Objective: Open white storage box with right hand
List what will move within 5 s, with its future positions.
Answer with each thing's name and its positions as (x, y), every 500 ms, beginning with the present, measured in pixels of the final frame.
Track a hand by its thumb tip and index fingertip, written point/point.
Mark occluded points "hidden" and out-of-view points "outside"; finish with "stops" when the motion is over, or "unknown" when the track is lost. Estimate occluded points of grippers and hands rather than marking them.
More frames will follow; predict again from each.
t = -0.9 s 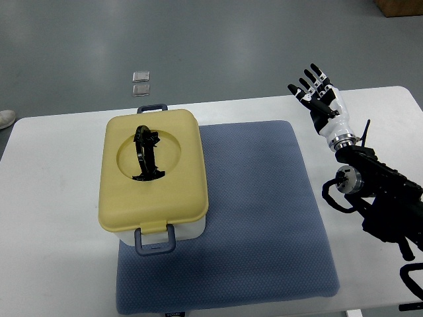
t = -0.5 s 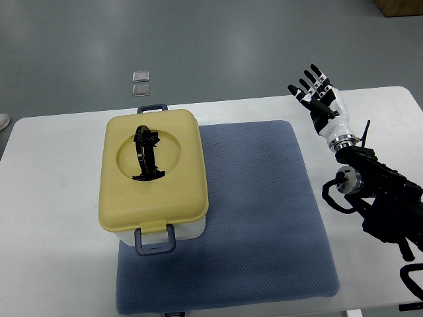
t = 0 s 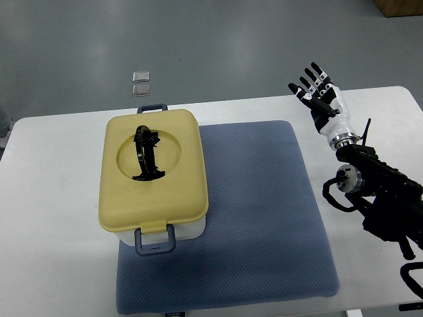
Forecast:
yellow lid with black handle: (153, 169) (153, 169) (153, 169) (153, 169) (153, 169) (153, 169) (153, 169) (153, 169) (153, 170) (154, 170) (163, 146)
white and black robot hand: (290, 85)/(313, 64) (290, 85)/(313, 63) (284, 76)/(308, 53) (242, 72)/(252, 26) (198, 89)/(169, 36) (170, 126)/(109, 95) (168, 149)/(107, 136) (164, 159)/(115, 155) (157, 159)/(125, 163) (156, 151)/(143, 159) (172, 124)/(155, 129)

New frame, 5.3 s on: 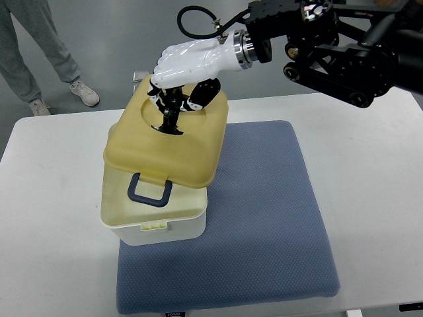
yellow lid with black handle: (169, 132) (235, 102) (269, 113) (279, 135) (275, 152) (268, 159) stops
white and black robot hand: (182, 108)/(163, 110) (248, 79)/(232, 80) (284, 92)/(269, 90) (295, 116)/(279, 114) (289, 135)/(273, 133) (275, 143)/(260, 144) (275, 146)/(251, 139) (267, 134)/(236, 111) (258, 109)/(235, 68) (269, 82)/(273, 37) (291, 74)/(309, 40)

